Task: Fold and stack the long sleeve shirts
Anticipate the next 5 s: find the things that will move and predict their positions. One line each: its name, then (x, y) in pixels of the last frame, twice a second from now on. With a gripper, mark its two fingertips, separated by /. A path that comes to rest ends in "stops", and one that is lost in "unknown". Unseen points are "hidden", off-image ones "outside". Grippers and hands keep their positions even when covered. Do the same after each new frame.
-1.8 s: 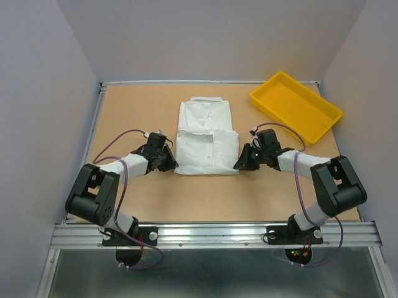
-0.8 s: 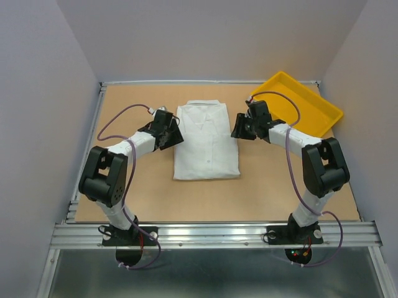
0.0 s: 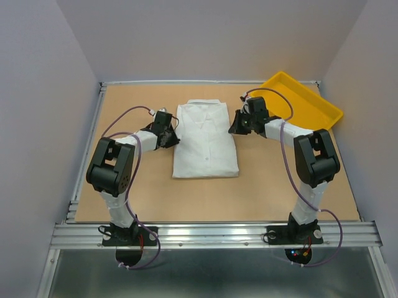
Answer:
robot's left gripper: (176, 143)/(177, 142) (168, 144)/(175, 140) (180, 131)/(190, 126) (180, 139)/(187, 134) (176, 140)/(187, 132) (179, 158)/(189, 150) (175, 159)/(185, 151) (189, 156)/(199, 149) (182, 167)/(192, 159) (174, 161)/(183, 154) (172, 170)/(179, 162)
robot's right gripper: (228, 132)/(228, 132) (224, 132)/(230, 133) (218, 114)/(227, 116) (214, 131)/(220, 134) (218, 122)/(224, 125) (199, 149)/(205, 152) (202, 146)/(208, 148) (211, 159)/(217, 161) (215, 164)/(220, 166) (194, 153)/(198, 154) (191, 169)/(196, 171)

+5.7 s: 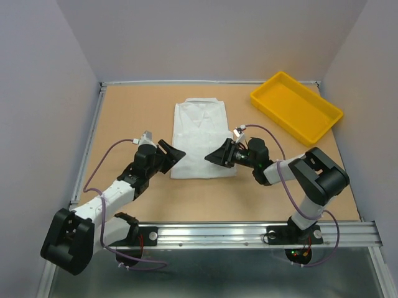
white long sleeve shirt: (203, 139) (203, 140) (204, 140) (204, 140) (203, 140) (203, 140) (205, 141) (208, 158) (208, 159) (208, 158) (204, 149)
robot's left gripper: (176, 160)/(184, 153) (175, 173)/(183, 165) (180, 140)/(188, 134) (179, 138)/(187, 131) (169, 134)/(179, 126) (166, 152)/(174, 148) (173, 141)/(176, 139) (151, 115)/(165, 108) (154, 164)/(165, 157) (163, 164)/(170, 159) (155, 133)/(168, 125)
robot's right gripper: (205, 158)/(209, 160) (217, 168)/(222, 170) (216, 142)/(221, 145) (217, 128)/(222, 132) (227, 122)/(235, 124) (223, 160)/(228, 158) (204, 183)/(208, 181) (173, 177)/(181, 171) (210, 155)/(218, 151) (207, 172)/(214, 169) (193, 165)/(203, 159)

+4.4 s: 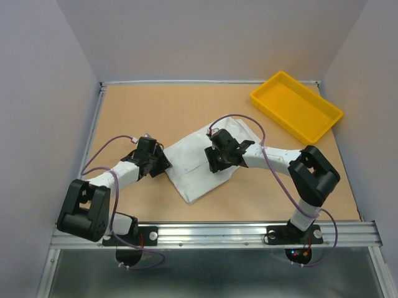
white long sleeve shirt: (208, 159) (204, 149) (207, 147) (207, 147) (207, 147) (207, 147) (208, 146) (209, 146) (209, 146) (201, 150) (196, 153)
robot's left gripper: (163, 170)/(171, 165) (160, 135)/(170, 130) (116, 144)/(130, 131) (118, 156)/(132, 143) (120, 155)/(134, 143) (132, 155)/(144, 144) (148, 159)/(159, 149) (161, 159)/(169, 149) (168, 155)/(169, 154) (162, 154)/(162, 154) (158, 154)/(158, 154)
robot's right gripper: (210, 170)/(218, 166) (195, 165)/(203, 160) (170, 184)/(178, 170) (163, 182)/(167, 168) (162, 178)/(165, 168) (165, 173)/(165, 173) (168, 163)/(168, 163) (170, 168)/(170, 168) (171, 170)/(171, 170) (175, 160)/(183, 151) (198, 146)/(199, 145)

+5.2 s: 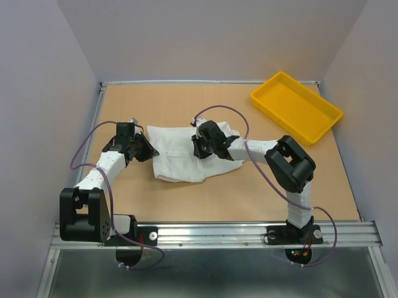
white long sleeve shirt: (195, 153) (184, 151) (181, 157) (181, 157) (183, 157) (186, 159) (189, 162) (191, 163) stops
robot's left gripper: (157, 153)/(157, 153) (155, 136)/(155, 136) (161, 133)/(161, 133) (160, 134)/(160, 134) (166, 136)/(166, 136) (180, 144)/(180, 144) (193, 155)/(193, 155) (200, 161)/(203, 162) (197, 145)/(208, 150) (194, 154)/(203, 156) (196, 173)/(203, 175)
robot's right gripper: (195, 153)/(196, 152) (179, 157)/(179, 157) (167, 161)/(168, 161) (185, 150)/(190, 149) (197, 171)/(199, 172) (199, 176)/(199, 176) (199, 176)/(199, 176) (199, 172)/(203, 174) (214, 155)/(221, 157) (216, 137)/(222, 139) (209, 137)/(214, 139)

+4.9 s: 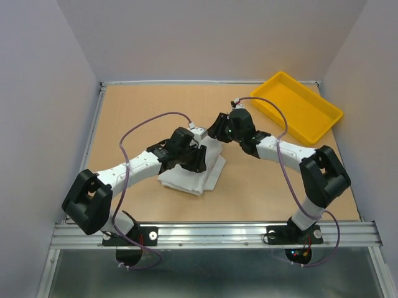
white long sleeve shirt: (192, 163) (193, 164) (193, 164) (193, 164) (193, 165) (193, 165) (194, 165) (195, 165) (195, 165) (195, 168) (195, 170)
robot's left gripper: (198, 166)/(206, 169) (191, 174)/(198, 176) (161, 175)/(176, 165) (163, 181)/(169, 174) (157, 174)/(159, 171) (149, 153)/(160, 144) (175, 165)/(186, 160) (175, 175)/(185, 169) (196, 159)/(206, 159) (211, 169)/(217, 172) (213, 182)/(217, 184)
robot's right gripper: (207, 131)/(213, 133) (217, 151)/(222, 153) (206, 153)/(213, 153) (186, 179)/(191, 177) (195, 193)/(199, 191) (204, 139)/(209, 139) (190, 121)/(196, 123) (198, 131)/(203, 133) (208, 123)/(213, 124) (213, 145)/(217, 146) (216, 152)/(218, 153)

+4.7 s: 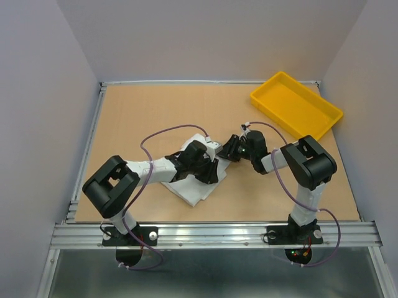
white long sleeve shirt: (195, 170) (195, 171) (195, 171) (196, 171) (198, 171) (200, 163) (207, 145) (204, 146) (199, 147) (184, 145) (183, 146)
robot's left gripper: (215, 179)/(218, 181) (210, 180)/(217, 183) (184, 159)/(194, 158) (171, 171)/(179, 166) (169, 170)/(178, 166) (169, 175)/(178, 170) (171, 135)/(181, 134) (174, 130)/(183, 130) (171, 147)/(176, 146) (187, 175)/(198, 175) (194, 159)/(209, 165)
robot's right gripper: (216, 152)/(218, 153) (217, 150)/(220, 151) (199, 127)/(202, 128) (201, 140)/(203, 142) (201, 137)/(204, 139) (203, 143)/(205, 145) (215, 126)/(222, 127) (217, 165)/(222, 168) (214, 161)/(216, 162) (215, 118)/(220, 119) (227, 132)/(242, 135)

